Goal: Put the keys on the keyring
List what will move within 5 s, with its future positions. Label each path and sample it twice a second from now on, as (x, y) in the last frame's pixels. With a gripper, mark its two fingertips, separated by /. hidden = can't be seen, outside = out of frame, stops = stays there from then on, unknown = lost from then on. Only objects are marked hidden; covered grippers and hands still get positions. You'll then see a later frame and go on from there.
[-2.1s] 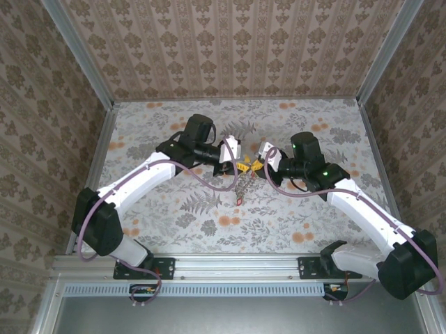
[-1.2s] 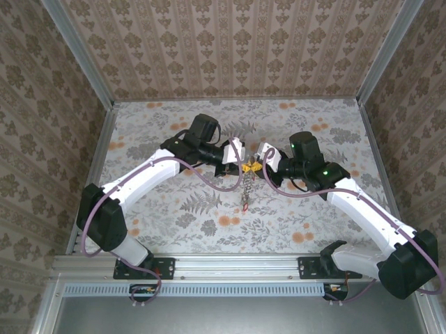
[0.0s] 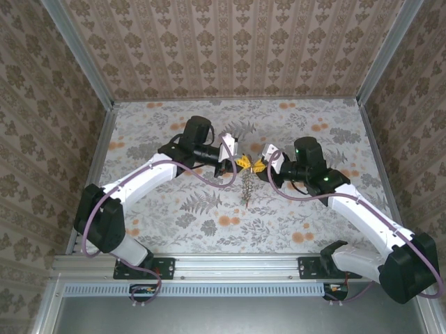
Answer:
metal disc with keyrings: (247, 179) (240, 177) (238, 176) (241, 174) (239, 178) (240, 182) (240, 180) (241, 181) (243, 180) (254, 189) (254, 192)
key with red tag: (247, 203) (238, 200) (237, 198) (236, 195) (233, 197) (241, 205) (236, 202) (243, 201) (247, 198) (259, 211) (257, 211)
key with green tag: (245, 198) (233, 196) (230, 197) (232, 192) (230, 194) (235, 200) (232, 198) (238, 201) (242, 201) (249, 209) (247, 211)
key with red outlined tag: (252, 173) (250, 171) (250, 170) (249, 168) (248, 171) (249, 174) (245, 172) (245, 173) (248, 175) (266, 183) (268, 185)
robot's left gripper: (249, 166)/(249, 166) (250, 164)/(250, 164) (250, 161)/(250, 161) (250, 158)/(250, 158) (246, 164)/(246, 164) (247, 168)/(247, 168) (245, 166)/(245, 166) (245, 165)/(245, 165) (244, 163)/(244, 163) (269, 179)/(269, 179) (270, 183)/(270, 183)
robot's right gripper: (253, 169)/(254, 166) (251, 164)/(251, 164) (249, 162)/(249, 162) (248, 161)/(248, 161) (251, 161)/(251, 161) (254, 156)/(255, 155) (261, 164)/(265, 160) (250, 170)/(254, 165) (264, 160)/(271, 156) (286, 164)/(294, 163) (281, 177)/(286, 177)

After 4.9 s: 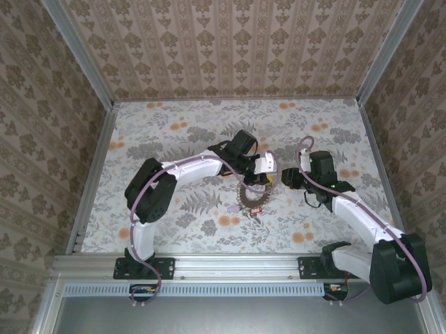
metal disc with keyrings: (254, 193) (257, 187) (256, 181) (239, 174) (222, 166) (229, 181) (239, 192) (243, 195) (247, 198) stops
key with red tag: (256, 212) (260, 206) (260, 200) (244, 190) (228, 180) (238, 204) (239, 209) (237, 208) stops
key with green tag: (245, 212) (255, 208) (259, 204) (238, 192) (217, 180) (226, 197) (222, 200) stops
key with red outlined tag: (268, 186) (266, 181) (261, 177) (247, 173) (233, 169) (233, 177) (252, 189) (260, 194) (268, 199) stops
robot's left gripper: (271, 181)/(271, 181) (263, 170)/(263, 170) (265, 168)/(265, 168) (256, 163)/(256, 163) (224, 153)/(224, 153) (228, 165)/(228, 165) (255, 181)/(255, 181) (269, 190)/(268, 194) (238, 155)/(241, 167) (158, 145)/(181, 154) (137, 158)/(161, 161)
robot's right gripper: (283, 174)/(288, 174) (270, 181)/(275, 180) (260, 177)/(265, 174) (262, 175)/(267, 172) (270, 171)/(277, 168) (269, 175)/(277, 172) (277, 174)/(284, 172) (289, 171)/(297, 171) (300, 157)/(322, 157) (296, 158)/(316, 156) (297, 159)/(320, 158)

